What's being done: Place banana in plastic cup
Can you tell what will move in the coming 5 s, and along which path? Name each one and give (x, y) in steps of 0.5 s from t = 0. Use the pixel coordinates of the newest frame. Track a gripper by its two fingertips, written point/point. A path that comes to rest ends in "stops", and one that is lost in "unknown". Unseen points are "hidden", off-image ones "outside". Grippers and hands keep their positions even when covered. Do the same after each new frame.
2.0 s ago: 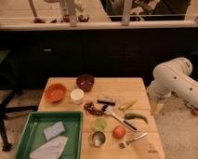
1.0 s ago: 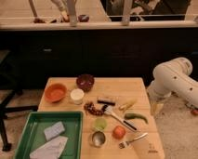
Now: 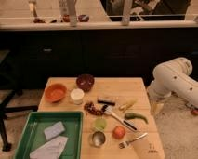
robot's right gripper: (153, 114)/(147, 91) (153, 114)/(147, 91) (149, 111)/(140, 90) (145, 110)/(132, 91) (140, 107)/(126, 90) (137, 105)/(124, 90) (135, 105)/(124, 90) (135, 107)/(123, 92) (136, 108)/(124, 94) (135, 109)/(124, 96) (132, 107)/(126, 100)

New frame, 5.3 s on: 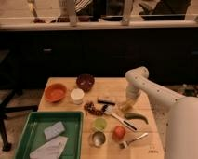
peeled banana: (127, 105) (126, 107) (124, 109) (123, 110) (118, 115) (117, 115) (112, 118) (103, 123) (98, 125) stops
robot's right gripper: (130, 105)/(128, 102) (130, 100)/(129, 99) (129, 99)/(128, 98) (125, 107)/(124, 106) (122, 112)/(121, 111) (122, 112)/(121, 111) (116, 113)/(115, 112) (110, 116)/(109, 115) (107, 119)/(106, 117) (105, 120)/(104, 119) (103, 121)/(103, 120)

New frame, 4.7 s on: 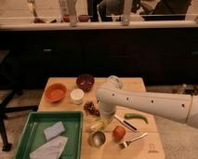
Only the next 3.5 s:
robot's right gripper: (104, 121)/(103, 119) (103, 121)/(102, 120) (101, 121)/(101, 120) (104, 126)/(98, 116) (108, 130)/(95, 112) stops

